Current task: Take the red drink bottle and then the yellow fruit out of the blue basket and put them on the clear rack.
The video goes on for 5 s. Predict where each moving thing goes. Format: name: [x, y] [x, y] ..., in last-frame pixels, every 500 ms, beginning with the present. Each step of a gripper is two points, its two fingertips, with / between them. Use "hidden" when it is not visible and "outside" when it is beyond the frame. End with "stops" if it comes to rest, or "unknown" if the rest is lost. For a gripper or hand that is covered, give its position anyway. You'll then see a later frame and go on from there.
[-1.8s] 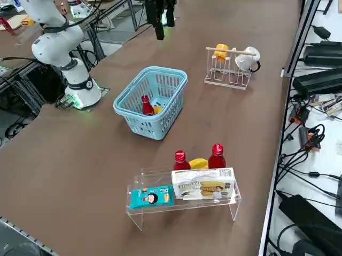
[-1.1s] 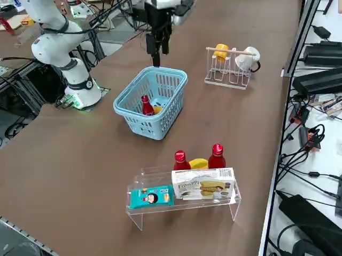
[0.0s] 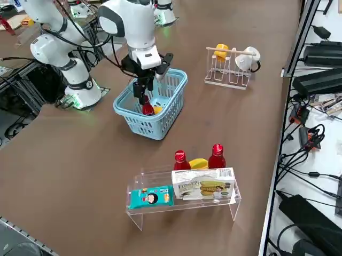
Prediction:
red cola bottle: [148, 110] [148, 110] [148, 110] [148, 110] [149, 102] [149, 90] [150, 78] [145, 92] [144, 111] [147, 138] [148, 155]
gripper: [142, 104]/[151, 90] [142, 106]/[150, 93] [143, 108]/[149, 97] [143, 108]/[148, 100] [144, 107]/[147, 101] [144, 94]/[148, 88] [143, 63]/[147, 58] [137, 68]/[139, 63] [147, 101]/[145, 95] [148, 129]/[144, 123] [147, 145]/[143, 138]

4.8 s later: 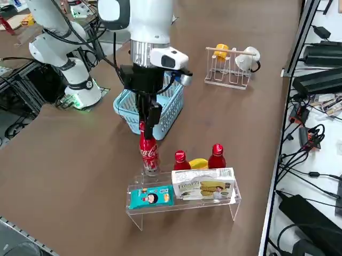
red cola bottle: [149, 151] [147, 159] [146, 168] [145, 173] [146, 175] [147, 178] stops
gripper: [147, 137]/[143, 131] [146, 151]/[142, 144] [143, 159]/[139, 152] [144, 163]/[139, 152] [149, 161]/[141, 142] [149, 148]/[142, 129] [163, 101]/[163, 85] [170, 77]/[176, 64] [163, 80]/[172, 68] [154, 94]/[163, 82] [152, 106]/[161, 94]

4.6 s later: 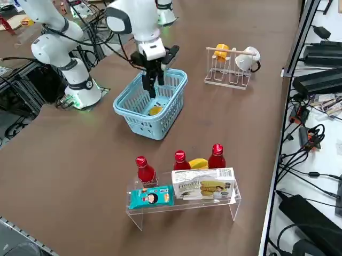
yellow lemon: [156, 111] [156, 111] [156, 111] [156, 111] [156, 111] [156, 111] [156, 111] [156, 111] [156, 108] [157, 105] [155, 92]
gripper: [153, 97]/[162, 85] [151, 108]/[161, 96] [152, 115]/[162, 103] [152, 117]/[162, 105] [153, 118]/[162, 107] [154, 119]/[163, 107] [154, 120]/[163, 108] [154, 120]/[164, 109] [155, 120]/[164, 109] [155, 115]/[164, 104] [150, 96]/[160, 86]

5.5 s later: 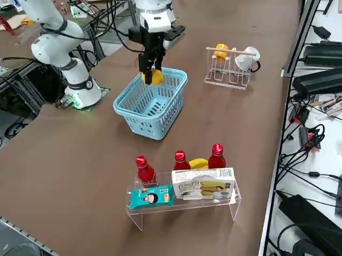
yellow lemon: [153, 77] [159, 98] [162, 122] [164, 148] [165, 159] [166, 165] [167, 167] [171, 170] [174, 171] stops
gripper: [149, 84]/[158, 74] [157, 103]/[161, 93] [165, 137]/[165, 124] [167, 159]/[166, 145] [167, 170]/[166, 156] [167, 173]/[165, 159] [167, 174]/[165, 159] [169, 170]/[168, 155] [174, 146]/[174, 130] [177, 113]/[181, 96] [174, 80]/[181, 65]

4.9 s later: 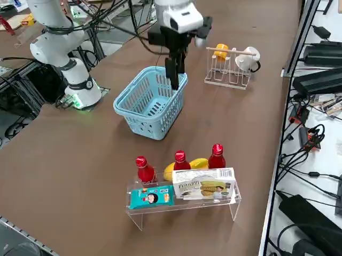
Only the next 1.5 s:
gripper: [175, 89]/[181, 73] [167, 56]/[178, 43] [156, 41]/[168, 29] [151, 37]/[163, 25]

